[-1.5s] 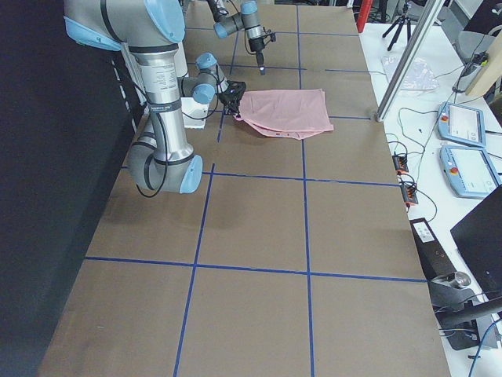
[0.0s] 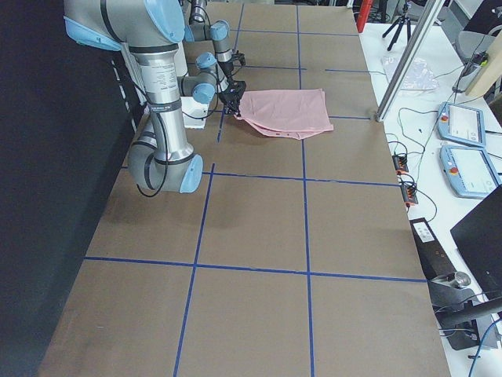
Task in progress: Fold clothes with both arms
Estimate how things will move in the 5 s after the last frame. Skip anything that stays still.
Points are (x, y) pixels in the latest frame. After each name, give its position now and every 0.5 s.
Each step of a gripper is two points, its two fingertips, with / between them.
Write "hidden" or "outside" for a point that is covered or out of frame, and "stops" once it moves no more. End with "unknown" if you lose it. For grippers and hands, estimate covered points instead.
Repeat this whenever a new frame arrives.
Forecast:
pink cloth: (285, 112) (285, 112) (285, 112) (280, 111) (270, 110) (264, 109) (265, 111) (269, 113) (275, 114) stops
robot's left gripper: (232, 92)/(234, 96) (230, 94)/(231, 97) (230, 97)/(230, 97) (230, 94)/(230, 94) (227, 77)/(227, 77) (226, 59)/(226, 59) (250, 70)/(250, 70) (270, 72)/(270, 72) (290, 78)/(290, 78) (313, 69)/(312, 75) (312, 62)/(310, 70)
robot's right gripper: (240, 116)/(240, 117) (240, 116)/(240, 117) (240, 116)/(240, 116) (240, 115)/(240, 116) (236, 103)/(236, 103) (229, 95)/(229, 96) (244, 100)/(244, 101) (266, 104)/(266, 104) (291, 112)/(291, 113) (319, 119)/(318, 127) (319, 115)/(319, 128)

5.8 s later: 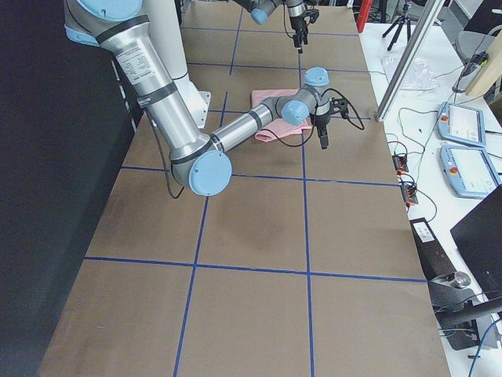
robot's left gripper: (306, 47)/(301, 56) (311, 22)/(304, 31) outside/(298, 6) outside outside stops
robot's right gripper: (321, 132)/(324, 147) (323, 172)/(331, 190) (304, 220)/(310, 242) (286, 238)/(285, 265) (273, 245)/(272, 273) (269, 246)/(268, 274) (262, 250)/(259, 279) stops

